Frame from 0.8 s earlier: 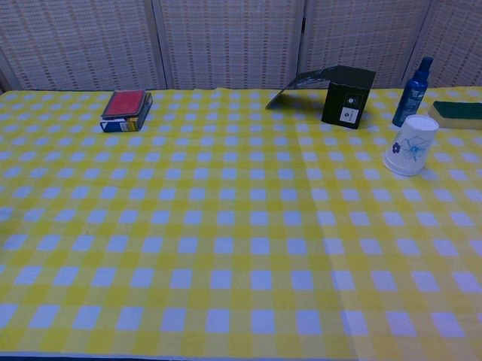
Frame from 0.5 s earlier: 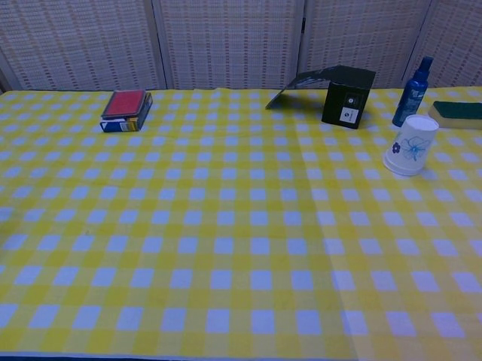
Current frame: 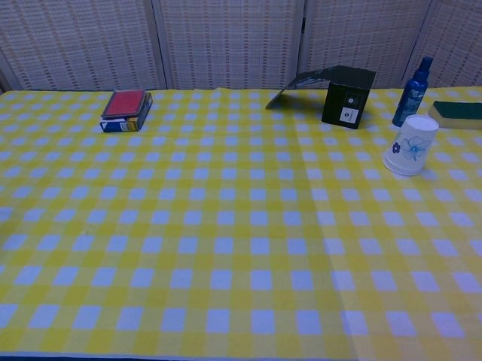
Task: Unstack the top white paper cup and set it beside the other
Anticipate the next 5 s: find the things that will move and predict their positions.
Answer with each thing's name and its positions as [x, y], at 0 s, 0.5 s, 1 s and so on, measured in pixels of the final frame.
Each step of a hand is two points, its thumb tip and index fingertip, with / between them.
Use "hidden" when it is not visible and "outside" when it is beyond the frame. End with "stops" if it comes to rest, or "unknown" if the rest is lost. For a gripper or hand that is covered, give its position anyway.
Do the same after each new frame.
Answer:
white floral paper cup: [411, 144] [411, 144] [411, 144] [411, 144] [411, 144] [411, 144] [411, 143] [411, 132] [412, 99] [395, 89] [349, 127]
five-fingered robot hand: outside outside [476, 120]/[441, 78] [463, 127]/[433, 93] [449, 133]/[424, 103] [434, 138]/[411, 113] [429, 135]/[413, 114] [427, 122]/[414, 104] [432, 89]/[417, 67] [415, 77]/[401, 56] [360, 120]/[350, 101]

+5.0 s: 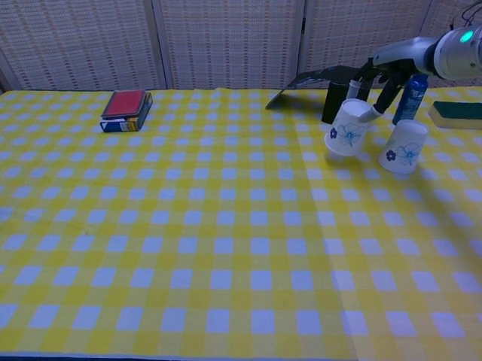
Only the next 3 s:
white floral paper cup: [349, 127] [344, 143] [344, 148] stops
five-fingered robot hand: [360, 120]/[350, 101] [354, 135]/[345, 118] [354, 138]/[336, 102] [375, 123]/[346, 75] outside outside outside

